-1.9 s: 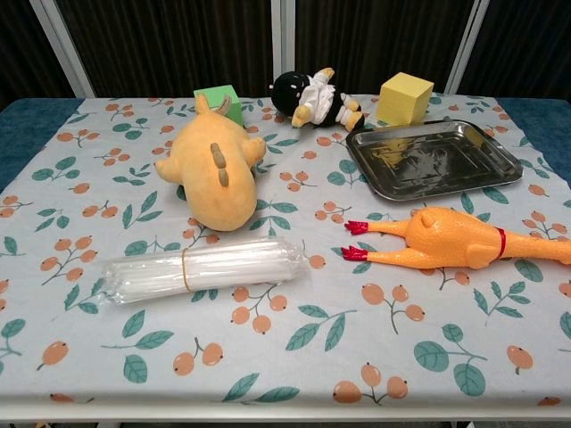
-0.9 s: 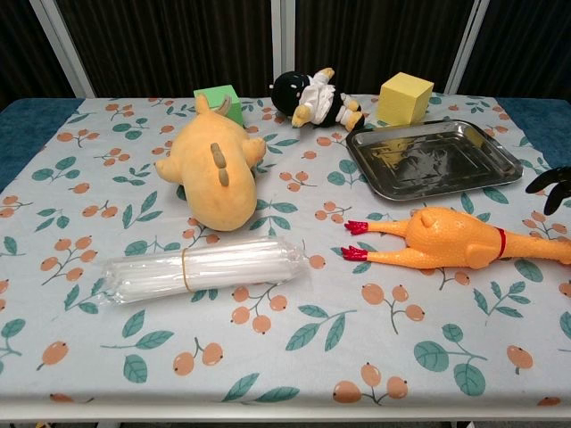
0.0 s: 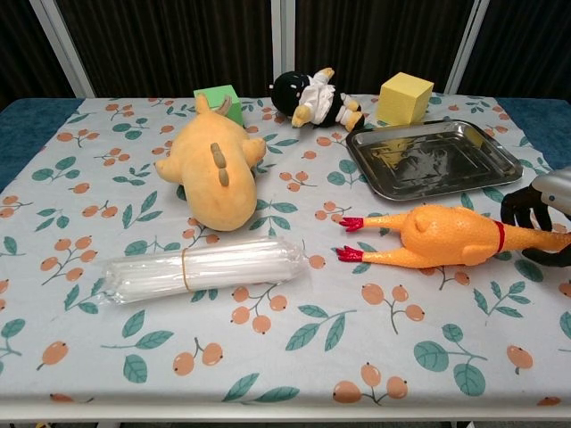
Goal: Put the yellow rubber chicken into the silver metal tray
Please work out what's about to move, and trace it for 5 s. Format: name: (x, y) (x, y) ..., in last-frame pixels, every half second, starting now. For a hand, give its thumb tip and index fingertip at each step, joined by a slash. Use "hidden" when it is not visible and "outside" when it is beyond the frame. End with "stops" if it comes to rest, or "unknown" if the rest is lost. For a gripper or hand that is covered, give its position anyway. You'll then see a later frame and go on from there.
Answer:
yellow rubber chicken: (464, 237) (413, 130) (259, 60) (162, 17) (139, 17) (139, 22) (141, 20) (145, 19) (154, 18) (157, 19) (152, 18)
left robot hand: outside outside (73, 41)/(79, 7) (67, 27)/(76, 3) (81, 40)/(84, 15) (97, 49)/(94, 27) (103, 40)/(100, 26) (100, 39)/(98, 25) (97, 45)/(99, 22) (102, 48)/(104, 25) (102, 41)/(104, 25)
right robot hand: (523, 252)/(508, 227) (486, 125)/(461, 97) (340, 39)/(331, 14) (236, 5)/(228, 0) (201, 0)/(196, 0) (204, 2)/(196, 0) (203, 8)/(195, 0) (212, 5)/(201, 0) (221, 2)/(209, 0) (214, 6)/(206, 0) (198, 17)/(194, 0)

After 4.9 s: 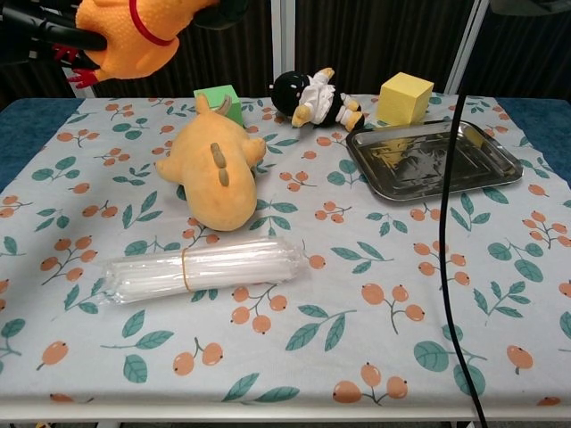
yellow rubber chicken: (152, 19) (152, 13) (155, 22) (139, 25) (128, 25) (128, 20) (153, 15) (276, 11) (408, 55) (457, 107) (461, 145)
left robot hand: (105, 43)/(106, 27) (88, 34)/(96, 16) (53, 45)/(93, 12) (78, 55)/(92, 19) (97, 59)/(94, 26) (102, 48)/(96, 27) (85, 42)/(88, 22) outside outside outside (7, 130)/(26, 40)
right robot hand: (194, 20)/(192, 0) (215, 6)/(205, 0) (222, 0)/(211, 0) (196, 0)/(188, 0) (182, 0)/(175, 0) (184, 0)/(177, 0) (214, 0)/(205, 0) (352, 0)/(340, 0) (476, 52)/(471, 33) (513, 114)/(511, 82) (515, 151)/(506, 118)

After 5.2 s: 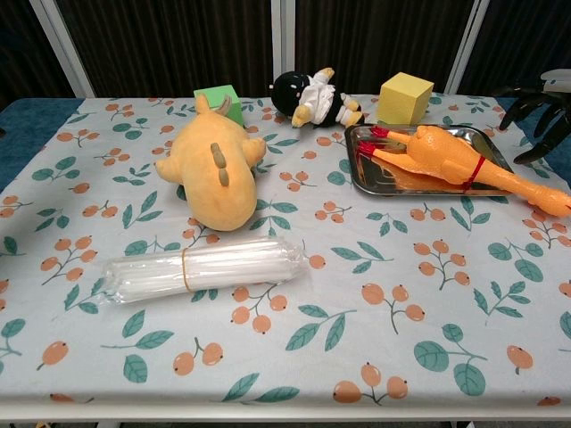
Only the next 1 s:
right robot hand: (515, 161)/(501, 128) (550, 122)/(528, 70) outside

